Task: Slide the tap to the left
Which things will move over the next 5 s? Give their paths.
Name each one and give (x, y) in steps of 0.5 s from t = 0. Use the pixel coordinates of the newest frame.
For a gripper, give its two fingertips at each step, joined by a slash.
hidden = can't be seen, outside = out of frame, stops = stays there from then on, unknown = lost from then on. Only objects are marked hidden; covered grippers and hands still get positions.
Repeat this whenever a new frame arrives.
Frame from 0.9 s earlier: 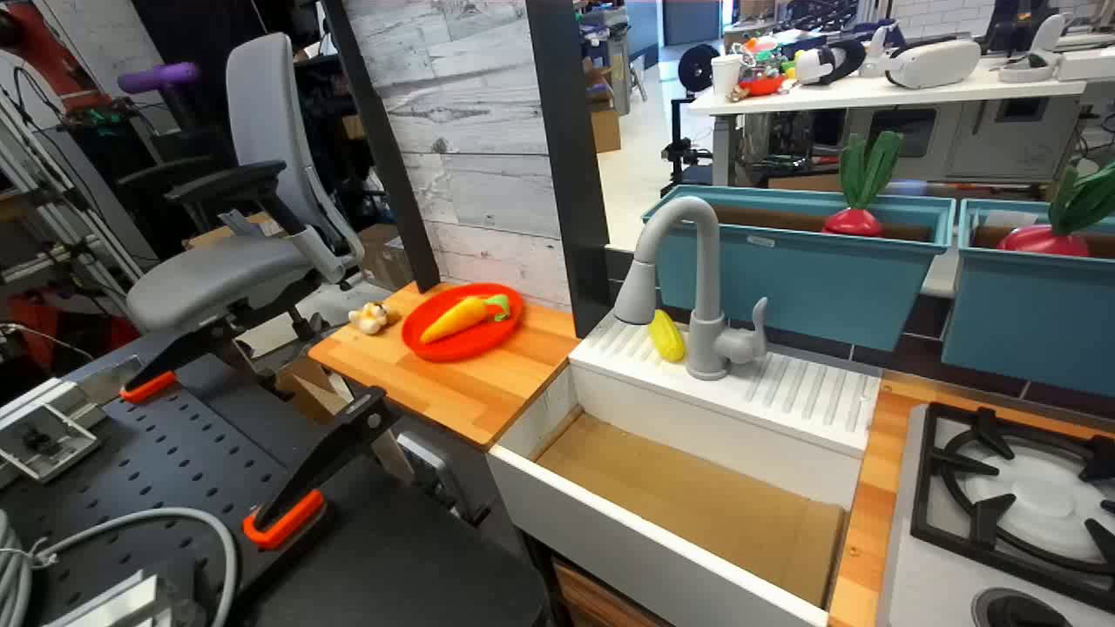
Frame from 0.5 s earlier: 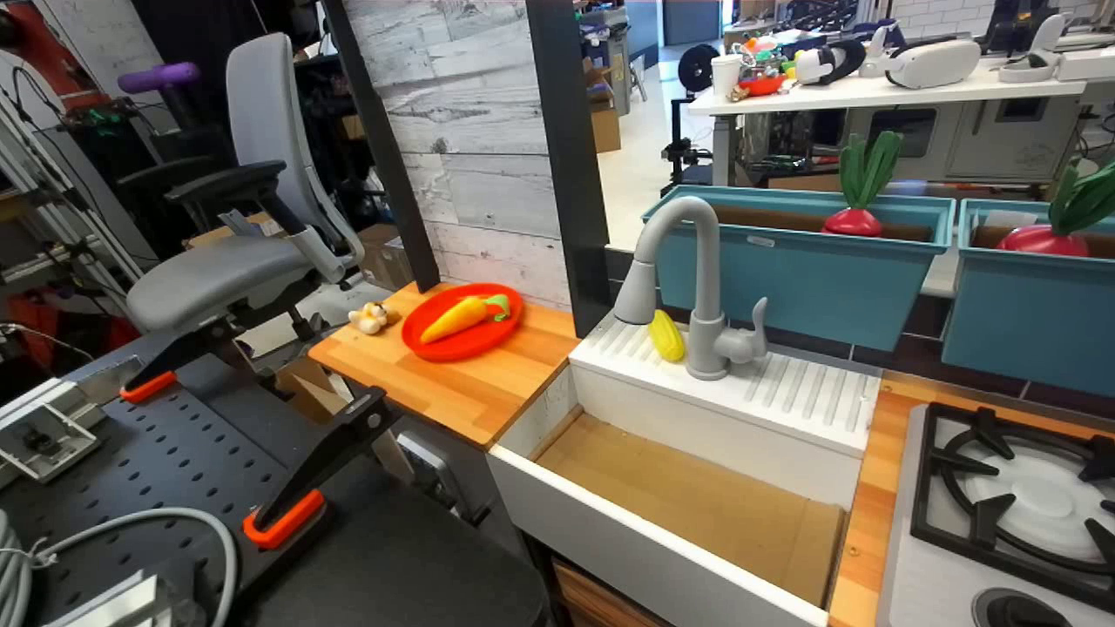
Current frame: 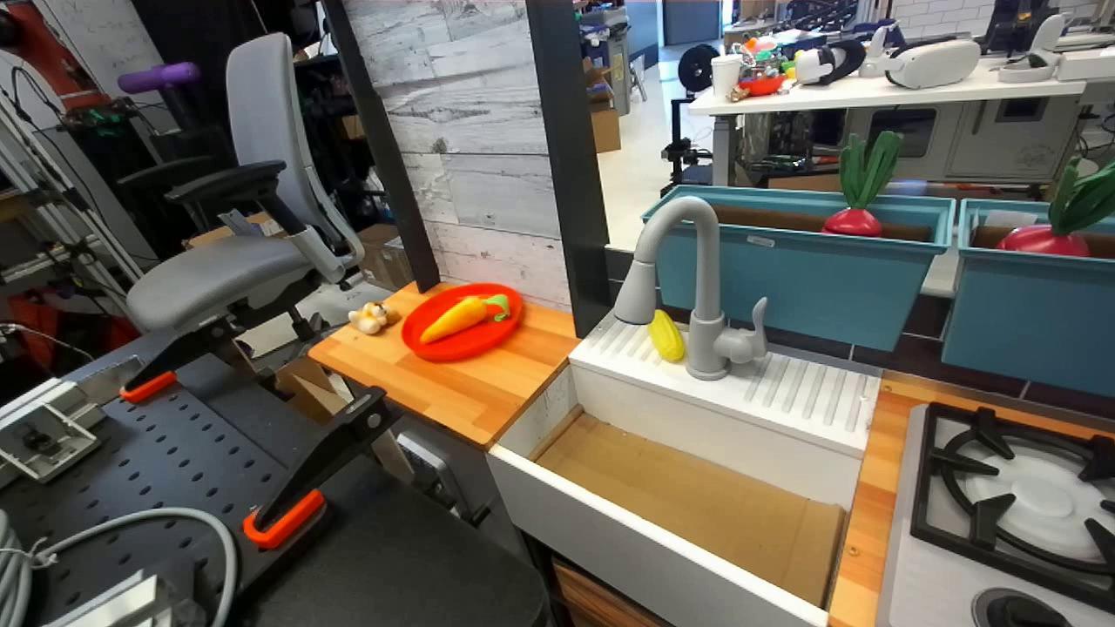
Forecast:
gripper: outside outside outside outside outside (472, 28)/(421, 24) (602, 111)/(532, 98) (660, 203)/(589, 179) (681, 255)/(611, 226) (664, 276)/(629, 260) (650, 278)/(633, 269)

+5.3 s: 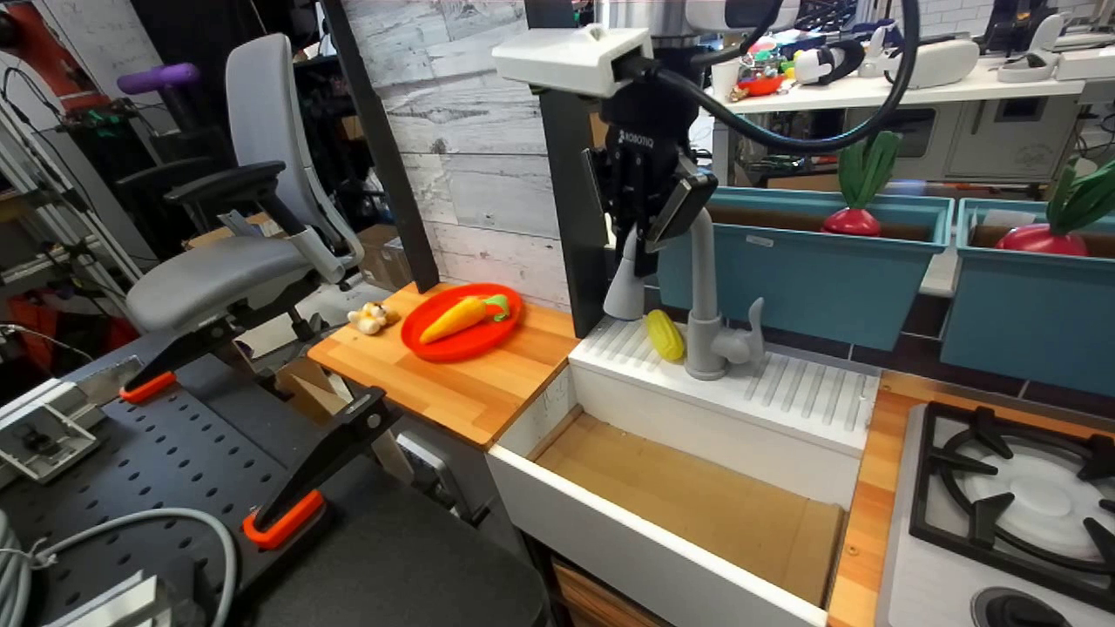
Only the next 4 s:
gripper: (645, 276)/(628, 266) (626, 257)/(615, 245) (625, 248)/(617, 235) (623, 234)/(616, 217) (620, 175)/(602, 132) (614, 161)/(593, 110) (614, 121)/(593, 64) (608, 151)/(584, 87) (485, 210)/(451, 153)

